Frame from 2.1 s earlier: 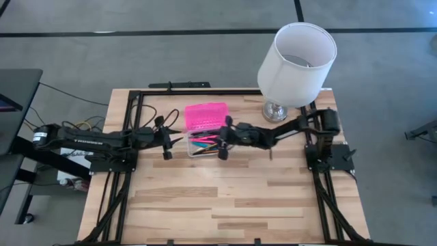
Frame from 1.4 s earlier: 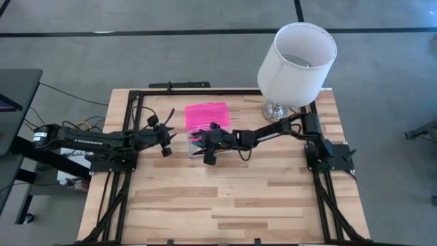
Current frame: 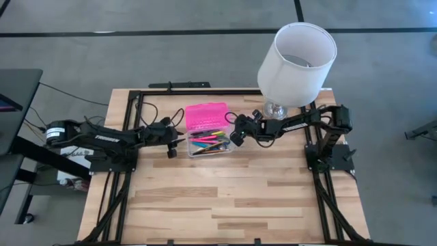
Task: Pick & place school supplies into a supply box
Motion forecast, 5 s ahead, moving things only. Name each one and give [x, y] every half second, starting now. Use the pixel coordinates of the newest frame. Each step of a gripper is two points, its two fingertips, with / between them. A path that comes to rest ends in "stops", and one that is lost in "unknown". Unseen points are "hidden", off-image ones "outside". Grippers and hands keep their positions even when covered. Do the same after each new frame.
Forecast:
clear supply box with pink lid: [208, 130] [209, 130] [210, 130] [211, 131] [211, 131] [211, 131] [210, 131] [211, 131] [213, 132] [215, 133] [217, 135]
robot's left gripper: [185, 134]/[186, 138] [187, 137]/[188, 141] [192, 141]/[192, 146] [194, 155]/[193, 159] [191, 139]/[192, 144] [183, 125]/[185, 129] [187, 124]/[189, 128] [188, 127]/[189, 131] [189, 130]/[190, 134] [191, 135]/[192, 139] [193, 142]/[193, 146]

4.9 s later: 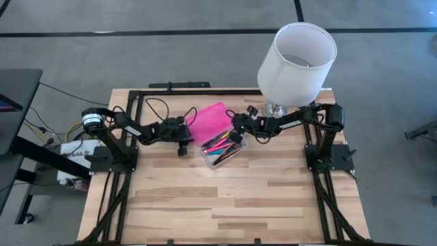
robot's left gripper: [193, 140]/[193, 145] [193, 142]/[193, 146] [192, 139]/[193, 144] [191, 136]/[192, 140] [190, 133]/[191, 137] [187, 127]/[189, 131] [184, 117]/[186, 121] [189, 114]/[191, 118] [191, 114]/[193, 118] [192, 119]/[193, 122] [191, 121]/[192, 124]
robot's right gripper: [234, 123]/[236, 120] [233, 124]/[235, 120] [232, 123]/[233, 120] [222, 138]/[223, 134] [221, 153]/[221, 149] [221, 158]/[221, 154] [220, 158]/[220, 154] [220, 159]/[220, 155] [222, 162]/[222, 158] [226, 163]/[226, 159] [229, 136]/[231, 133]

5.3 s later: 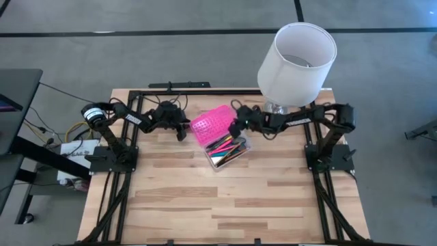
clear supply box with pink lid: [221, 137] [222, 137] [222, 138] [220, 142] [218, 144] stops
robot's left gripper: [191, 122]/[192, 126] [193, 125]/[194, 129] [195, 130]/[196, 133] [195, 136]/[195, 140] [193, 138]/[194, 142] [190, 133]/[191, 137] [186, 129]/[187, 133] [187, 130]/[188, 134] [188, 131]/[189, 135] stops
robot's right gripper: [234, 120]/[236, 118] [238, 112]/[240, 111] [237, 118]/[238, 117] [231, 123]/[231, 123] [230, 124]/[230, 124] [229, 125]/[229, 125] [229, 121]/[229, 121] [225, 137]/[225, 137] [229, 161]/[229, 161] [232, 163]/[232, 163] [233, 163]/[233, 163]

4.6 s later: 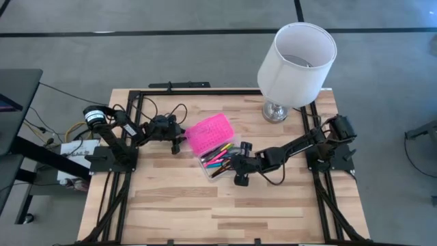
clear supply box with pink lid: [217, 146] [218, 146] [218, 147] [220, 149] [222, 150] [224, 154] [226, 157] [228, 159] [228, 160] [227, 160] [224, 159]
robot's left gripper: [190, 132]/[191, 137] [191, 133]/[191, 138] [191, 135]/[191, 140] [193, 139]/[192, 144] [194, 142]/[193, 147] [199, 149]/[198, 154] [205, 156]/[203, 161] [205, 158]/[203, 163] [208, 158]/[206, 163] [209, 140]/[209, 145] [208, 148]/[208, 153]
robot's right gripper: [233, 163]/[233, 163] [233, 163]/[233, 163] [233, 162]/[233, 162] [233, 160]/[233, 160] [231, 160]/[231, 160] [231, 159]/[231, 159] [231, 159]/[231, 159] [235, 160]/[235, 160] [245, 168]/[245, 168] [251, 157]/[251, 157] [245, 154]/[245, 154]

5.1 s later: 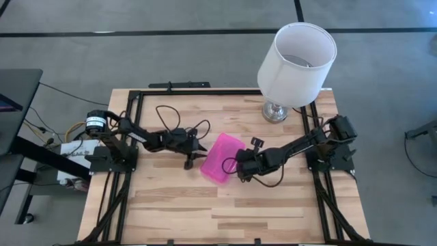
robot's left gripper: [208, 151]/[208, 155] [207, 162]/[206, 167] [208, 169]/[206, 174] [206, 161]/[206, 166] [208, 157]/[208, 162] stops
robot's right gripper: [243, 154]/[243, 154] [244, 148]/[244, 148] [237, 148]/[237, 147] [236, 151]/[236, 151] stops

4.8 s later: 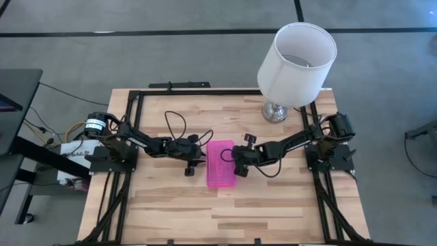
robot's left gripper: [207, 156]/[207, 161] [206, 155]/[205, 160] [198, 146]/[199, 151] [193, 150]/[194, 155] stops
robot's right gripper: [236, 153]/[236, 153] [239, 153]/[239, 153] [244, 146]/[244, 146] [223, 162]/[223, 162] [222, 167]/[222, 167] stops

